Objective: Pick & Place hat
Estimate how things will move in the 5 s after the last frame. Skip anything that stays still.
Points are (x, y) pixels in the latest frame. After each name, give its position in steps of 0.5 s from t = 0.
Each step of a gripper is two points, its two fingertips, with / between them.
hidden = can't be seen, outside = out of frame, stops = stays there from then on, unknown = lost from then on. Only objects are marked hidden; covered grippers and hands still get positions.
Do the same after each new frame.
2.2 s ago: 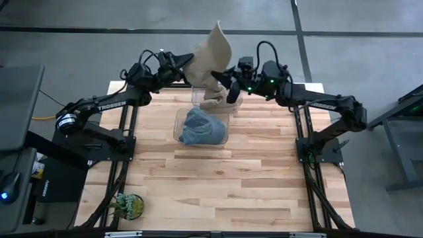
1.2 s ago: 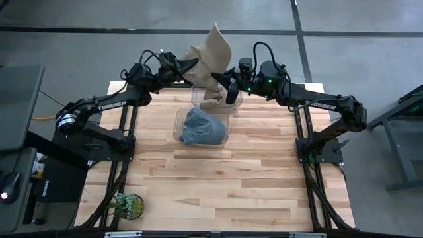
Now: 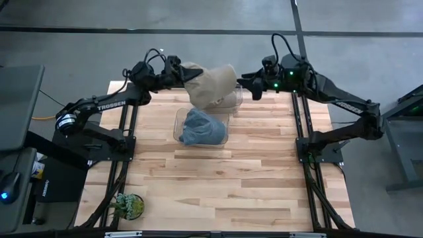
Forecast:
beige cap: (210, 84) (209, 92) (209, 96) (209, 96) (208, 95) (208, 92) (209, 87) (210, 84) (211, 79) stops
robot's left gripper: (203, 70)/(203, 70) (203, 81)/(203, 81) (204, 87)/(204, 87) (204, 88)/(204, 88) (204, 89)/(204, 89) (204, 82)/(204, 82) (204, 78)/(204, 78) stops
robot's right gripper: (237, 82)/(241, 78) (238, 85)/(242, 83) (227, 89)/(230, 88) (224, 97)/(228, 96) (222, 94)/(227, 93) (220, 91)/(224, 91) (217, 84)/(220, 84) stops

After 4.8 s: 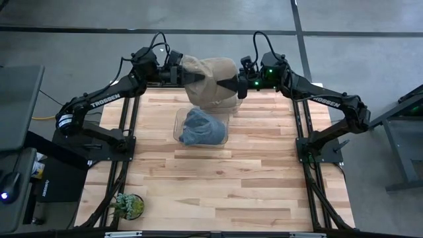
beige cap: (211, 79) (212, 76) (214, 71) (220, 74) (220, 77) (212, 79) (212, 82) (217, 88) (218, 92) stops
robot's left gripper: (206, 77)/(205, 77) (202, 75)/(202, 75) (183, 63)/(187, 63) (165, 75)/(171, 76) (159, 85)/(164, 84) (154, 86)/(157, 85) stops
robot's right gripper: (218, 83)/(218, 83) (220, 78)/(220, 78) (223, 73)/(223, 73) (233, 73)/(233, 73) (227, 76)/(227, 76) (216, 73)/(216, 73) (222, 82)/(222, 82) (221, 86)/(222, 86) (223, 88)/(223, 88) (222, 87)/(225, 89) (222, 90)/(228, 92)

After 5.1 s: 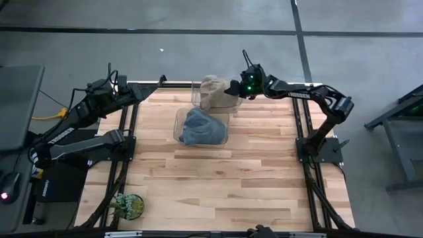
robot's left gripper: (155, 88)/(157, 86) (155, 89)/(158, 87) (155, 89)/(158, 87) (155, 89)/(158, 87) (155, 89)/(158, 87) (154, 90)/(158, 88) (154, 90)/(158, 88) (154, 90)/(158, 88) (155, 91)/(158, 89) (156, 92)/(159, 90) (169, 90)/(173, 88)
robot's right gripper: (224, 92)/(229, 94) (229, 92)/(235, 94) (240, 88)/(246, 89) (236, 94)/(238, 92) (229, 99)/(229, 99) (219, 97)/(219, 97) (215, 95)/(215, 95) (218, 89)/(218, 89) (213, 97)/(213, 97) (210, 93)/(210, 93) (217, 82)/(217, 82)

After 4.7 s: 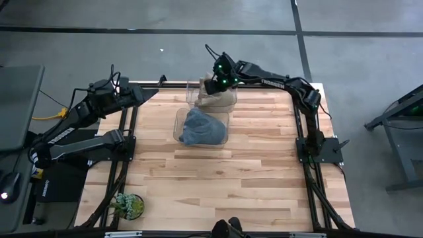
robot's left gripper: (156, 92)/(159, 90) (177, 91)/(181, 88) (203, 91)/(208, 88) (216, 98)/(223, 94) (205, 101)/(214, 97) (212, 97)/(221, 93) (217, 93)/(226, 92) (220, 104)/(228, 106) (197, 114)/(199, 112) (172, 118)/(170, 116) (166, 121)/(163, 118)
robot's right gripper: (210, 91)/(210, 91) (228, 75)/(228, 75) (253, 90)/(253, 90) (260, 99)/(260, 99) (259, 100)/(259, 100) (259, 101)/(259, 101) (269, 95)/(269, 95) (271, 104)/(271, 104) stops

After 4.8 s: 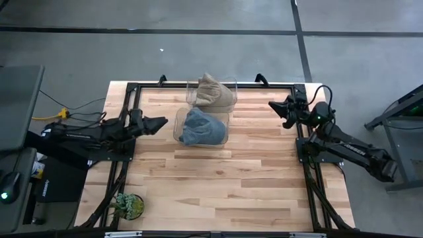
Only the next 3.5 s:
robot's right gripper: (268, 103)/(268, 103) (270, 108)/(270, 108) (268, 116)/(268, 116) (272, 118)/(272, 118) (267, 128)/(267, 128) (268, 124)/(268, 124) stops

